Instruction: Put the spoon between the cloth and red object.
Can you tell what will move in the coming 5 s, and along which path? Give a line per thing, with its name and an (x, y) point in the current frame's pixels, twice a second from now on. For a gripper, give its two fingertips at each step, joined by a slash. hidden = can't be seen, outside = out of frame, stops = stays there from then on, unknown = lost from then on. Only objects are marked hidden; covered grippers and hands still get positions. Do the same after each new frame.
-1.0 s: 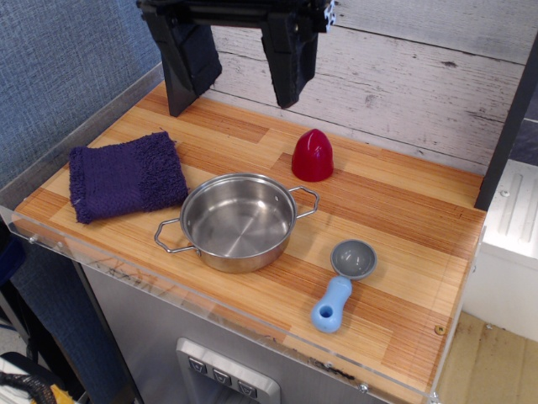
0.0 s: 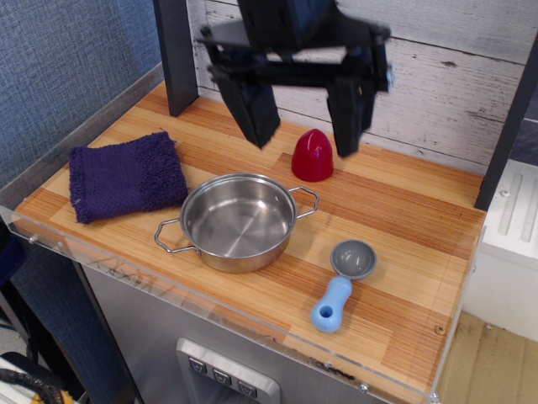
grey spoon with blue handle: (344, 284) (344, 284) (344, 284) (344, 284) (346, 284) (352, 268) (381, 183) (313, 75) (210, 57) (186, 86) (189, 109)
black robot gripper: (261, 147)/(347, 157) (273, 208)/(349, 229) (274, 268)/(342, 293) (292, 297)/(360, 321) (319, 312)/(354, 327) (327, 295)/(362, 310) (355, 211)/(395, 224) (288, 102)/(328, 107) (187, 83)/(224, 85) (168, 112)/(201, 113) (174, 134)/(204, 133)

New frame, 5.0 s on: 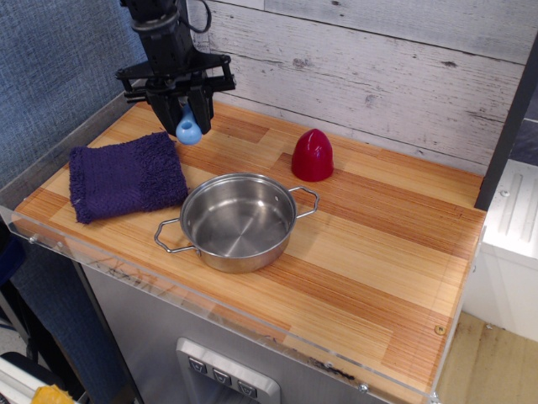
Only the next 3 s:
grey spoon with blue handle: (189, 109) (212, 128) (227, 139) stops
black robot gripper: (174, 134)/(204, 133) (198, 151)/(226, 150) (212, 162)/(240, 161) (201, 155)/(250, 149) (198, 146)/(251, 139) (203, 79)/(263, 70) (214, 56)/(277, 50)

